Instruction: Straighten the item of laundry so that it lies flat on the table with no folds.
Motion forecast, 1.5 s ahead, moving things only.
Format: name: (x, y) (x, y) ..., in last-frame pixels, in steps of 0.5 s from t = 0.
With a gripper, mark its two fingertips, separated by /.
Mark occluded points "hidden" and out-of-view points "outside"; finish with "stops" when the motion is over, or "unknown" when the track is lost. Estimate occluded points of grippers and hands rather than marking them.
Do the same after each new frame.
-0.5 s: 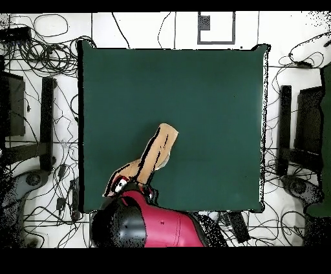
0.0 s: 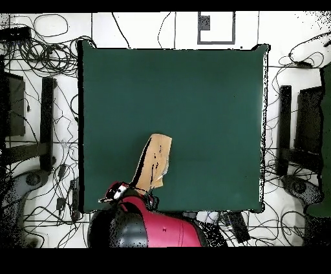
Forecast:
tan cloth: (148, 169) (133, 176) (133, 175) (135, 166)
gripper: (135, 184)/(135, 184) (124, 194)/(124, 194) (122, 191)/(122, 191) (131, 178)/(131, 178)

